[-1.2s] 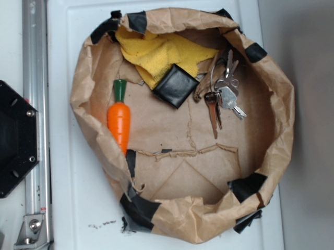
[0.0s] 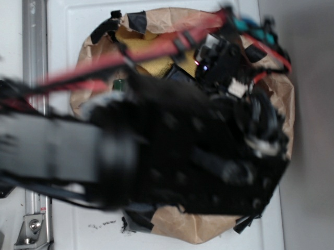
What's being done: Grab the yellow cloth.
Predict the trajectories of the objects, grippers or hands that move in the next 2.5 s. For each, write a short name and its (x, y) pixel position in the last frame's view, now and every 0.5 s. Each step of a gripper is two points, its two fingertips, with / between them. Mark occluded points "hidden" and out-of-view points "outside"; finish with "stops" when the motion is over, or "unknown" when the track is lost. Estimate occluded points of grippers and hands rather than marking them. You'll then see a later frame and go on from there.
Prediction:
yellow cloth: (161, 55) (161, 55) (162, 55) (162, 56) (163, 58) (154, 104)
black robot gripper: (211, 96)/(188, 169) (191, 70)/(175, 128) (170, 44)/(162, 87) (161, 40)/(157, 67) (160, 49)/(158, 63) (167, 91)/(165, 105)

